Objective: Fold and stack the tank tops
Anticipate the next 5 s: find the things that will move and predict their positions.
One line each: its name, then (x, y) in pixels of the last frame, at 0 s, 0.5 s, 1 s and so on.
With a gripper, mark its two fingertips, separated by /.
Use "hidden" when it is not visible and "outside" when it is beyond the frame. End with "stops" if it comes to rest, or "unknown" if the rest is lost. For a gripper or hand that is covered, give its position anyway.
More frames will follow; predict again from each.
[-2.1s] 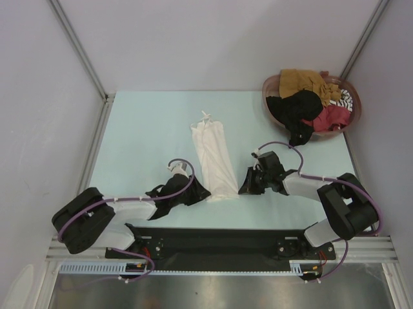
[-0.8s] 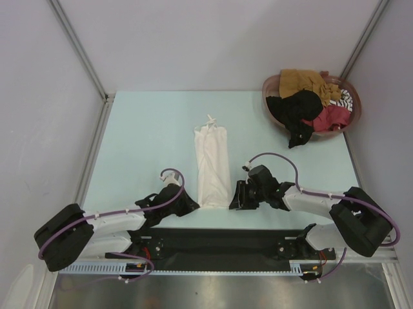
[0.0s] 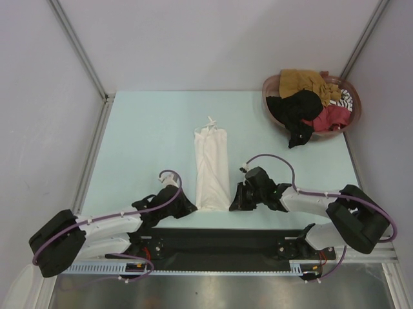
white tank top: (212, 168) (211, 163) (211, 159) (210, 156) (210, 154) stops
left gripper: (197, 209)/(196, 210) (195, 195)/(194, 197) (193, 182)/(192, 184) (195, 167)/(193, 169) (196, 158)/(195, 159) (196, 153)/(194, 154) (197, 146)/(195, 149) (202, 144)/(192, 150) (199, 157)/(186, 163) (202, 155)/(189, 161) (209, 153)/(197, 158)
right gripper: (229, 209)/(231, 210) (227, 193)/(229, 194) (225, 178)/(226, 179) (224, 164)/(226, 165) (221, 155)/(223, 156) (222, 151)/(224, 152) (223, 146)/(226, 148) (223, 146)/(232, 150) (227, 156)/(236, 160) (220, 150)/(230, 153) (220, 148)/(226, 150)

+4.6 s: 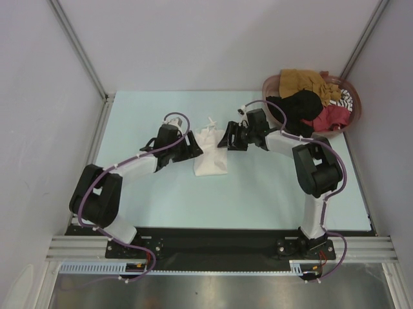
left gripper: (203, 153)/(190, 158) (211, 153)/(199, 157) (221, 158)/(211, 160) (224, 158)/(215, 160) (225, 160)/(214, 162) (216, 157)/(204, 162) (208, 155)/(197, 161) (202, 149)/(194, 153) (202, 145)/(195, 149) (199, 145)/(195, 148) (196, 145)/(194, 147)
right gripper: (217, 146)/(228, 149) (221, 148)/(226, 150) (223, 146)/(225, 147) (223, 139)/(225, 140) (222, 143)/(230, 145) (222, 145)/(226, 146) (220, 145)/(227, 148) (223, 151)/(230, 153) (224, 150)/(229, 152) (224, 148)/(228, 149) (223, 146)/(227, 147)

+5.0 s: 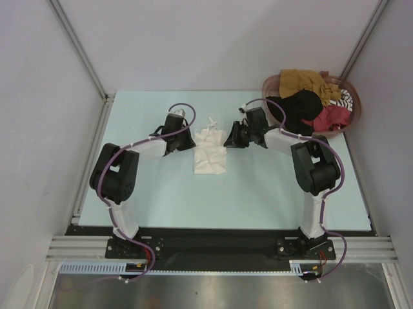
left gripper: (196, 145)/(194, 147) (193, 147)/(192, 148) (192, 147)/(191, 148) (193, 146)/(192, 148) (194, 145)/(192, 146) (194, 144)/(192, 146) (195, 142)/(193, 145) (197, 142)/(189, 145) (198, 152)/(187, 157) (198, 166)/(186, 172) (199, 168)/(188, 175)
right gripper: (223, 145)/(226, 147) (218, 143)/(226, 145) (218, 145)/(226, 146) (218, 141)/(222, 143) (219, 143)/(221, 144) (221, 142)/(223, 144) (223, 138)/(225, 140) (225, 140)/(231, 142) (224, 151)/(231, 154) (222, 163)/(230, 168) (220, 168)/(227, 173)

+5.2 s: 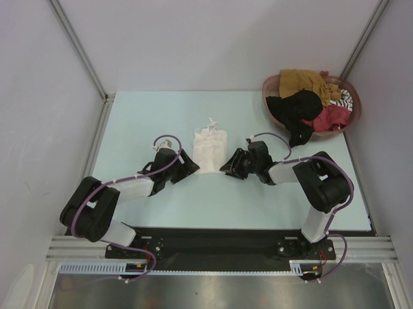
white tank top: (210, 151) (210, 151) (210, 151) (210, 156) (211, 168) (212, 171) (213, 166) (214, 165) (213, 159) (212, 156) (214, 153)
left gripper: (199, 167)/(188, 174) (199, 168)/(192, 173) (198, 170)/(195, 173) (197, 178)/(196, 179) (197, 189)/(196, 191) (196, 188)/(195, 190) (196, 174)/(194, 176) (199, 161)/(197, 162) (198, 150)/(196, 152) (197, 145)/(195, 147) (199, 142)/(197, 144)
right gripper: (219, 169)/(226, 174) (223, 172)/(225, 174) (224, 173)/(225, 174) (225, 176)/(226, 177) (227, 185)/(229, 187) (230, 185)/(231, 187) (229, 169)/(231, 171) (230, 155)/(232, 157) (228, 146)/(230, 148) (226, 141)/(228, 142) (227, 135)/(229, 137)

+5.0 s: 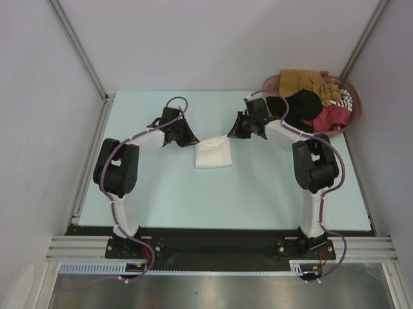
left gripper: (199, 142)/(197, 144) (200, 142)/(197, 144) (202, 139)/(193, 144) (200, 127)/(187, 132) (208, 130)/(196, 135) (208, 131)/(196, 135) (196, 133)/(183, 139) (196, 143)/(184, 148) (210, 149)/(198, 153) (222, 148)/(214, 152) (220, 152)/(215, 156)
right gripper: (227, 135)/(229, 137) (226, 136)/(229, 138) (225, 136)/(230, 138) (221, 129)/(223, 130) (205, 156)/(207, 157) (207, 162)/(209, 163) (202, 141)/(204, 142) (202, 144)/(204, 145) (208, 136)/(209, 137) (230, 123)/(231, 124) (232, 132)/(234, 134)

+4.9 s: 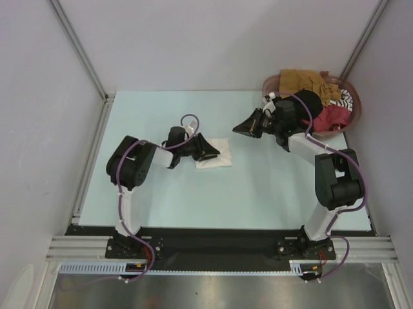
white tank top: (214, 153) (214, 153) (213, 152) (211, 145) (210, 128) (209, 115) stops
black tank top: (296, 114) (296, 114) (296, 114) (296, 114) (296, 114) (296, 114) (296, 114) (296, 114) (296, 114) (296, 114) (289, 107)
left gripper: (221, 153)/(216, 156) (212, 151)/(205, 155) (204, 179)/(197, 181) (205, 161)/(198, 162) (202, 140)/(195, 142) (194, 130)/(189, 133) (176, 139)/(182, 146) (160, 147)/(176, 158) (158, 154)/(174, 163) (157, 159)/(173, 167) (157, 159)/(173, 167)
right gripper: (232, 130)/(234, 131) (231, 148)/(233, 150) (226, 172)/(229, 173) (218, 158)/(222, 160) (217, 141)/(220, 142) (222, 131)/(226, 132) (248, 140)/(257, 143) (270, 144)/(284, 149) (275, 124)/(288, 129) (283, 110)/(291, 114) (283, 72)/(286, 75)

